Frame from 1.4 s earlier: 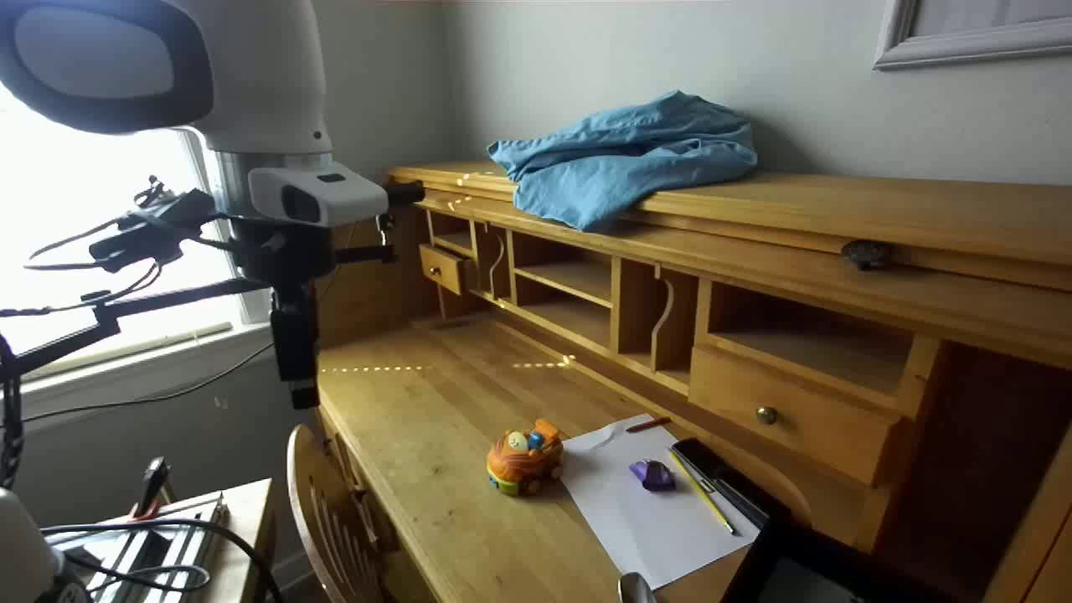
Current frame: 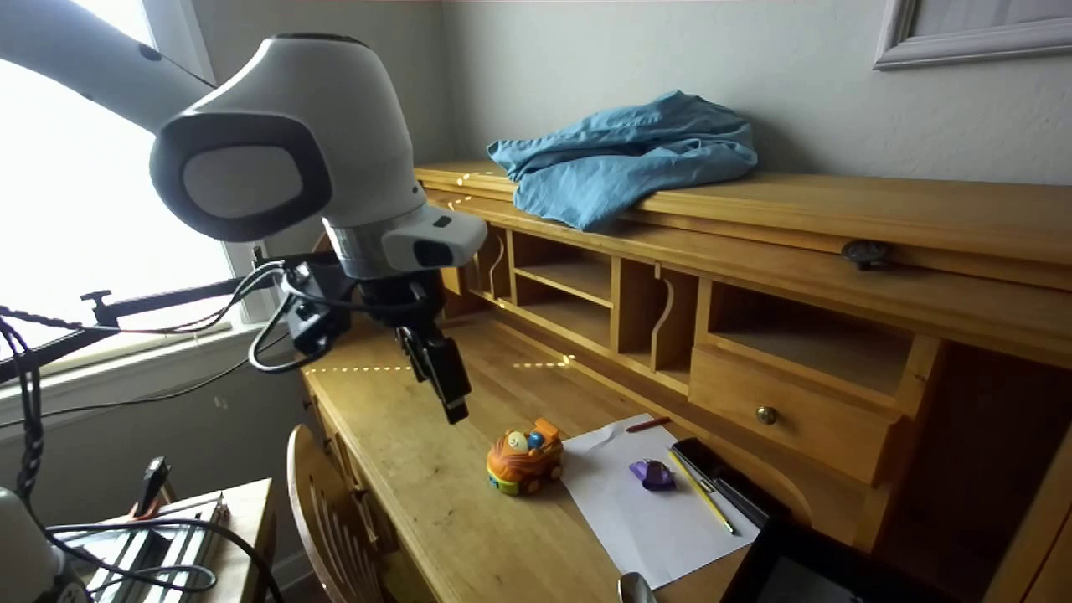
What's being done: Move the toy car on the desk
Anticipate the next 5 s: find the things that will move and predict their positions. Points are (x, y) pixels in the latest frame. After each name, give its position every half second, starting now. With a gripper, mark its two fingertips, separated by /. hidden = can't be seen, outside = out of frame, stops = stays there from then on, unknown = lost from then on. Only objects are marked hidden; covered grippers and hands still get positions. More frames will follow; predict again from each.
gripper: (457, 417)/(429, 379) (480, 428)/(442, 395) (498, 432)/(453, 404) (520, 431)/(483, 398) (534, 444)/(499, 410) (544, 450)/(511, 417) (546, 457)/(514, 424) (546, 457)/(514, 425) (542, 458)/(517, 432) (543, 458)/(519, 431) (543, 453)/(526, 423)

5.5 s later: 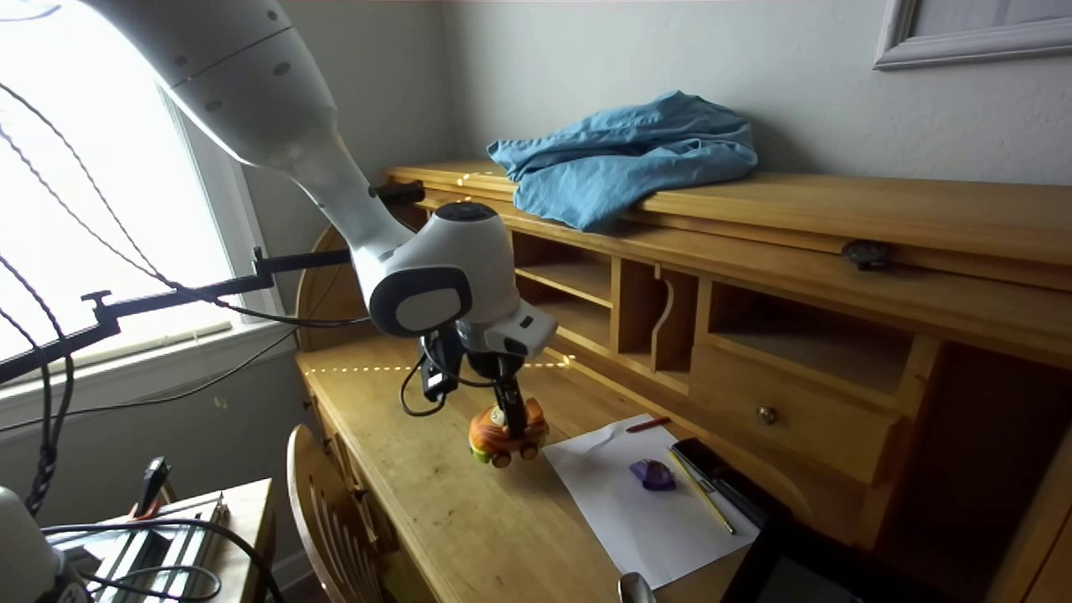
orange toy car: (507, 432) (503, 437) (508, 447) (511, 455) (511, 459) stops
gripper: (518, 436)/(507, 405) (510, 440)/(503, 408) (510, 457)/(522, 424) (501, 458)/(530, 430) (492, 460)/(530, 439) (494, 459)/(532, 438) stops

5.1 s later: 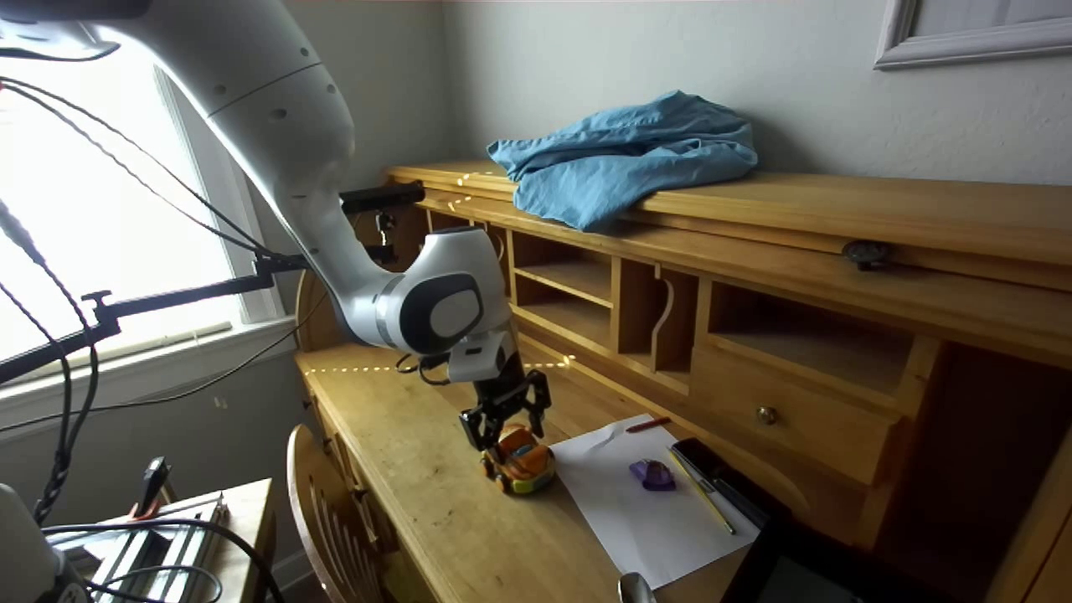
orange toy car: (519, 461) (529, 472) (538, 480) (541, 483) (532, 473) (514, 452) (493, 429) (484, 420) stops
gripper: (502, 459)/(536, 436) (510, 468)/(546, 444) (518, 479)/(556, 454) (521, 483)/(560, 458) (513, 483)/(560, 454) (507, 482)/(555, 452) (484, 465)/(527, 431) (456, 449)/(486, 410) (437, 446)/(460, 407) (436, 440)/(456, 403) (446, 429)/(459, 392)

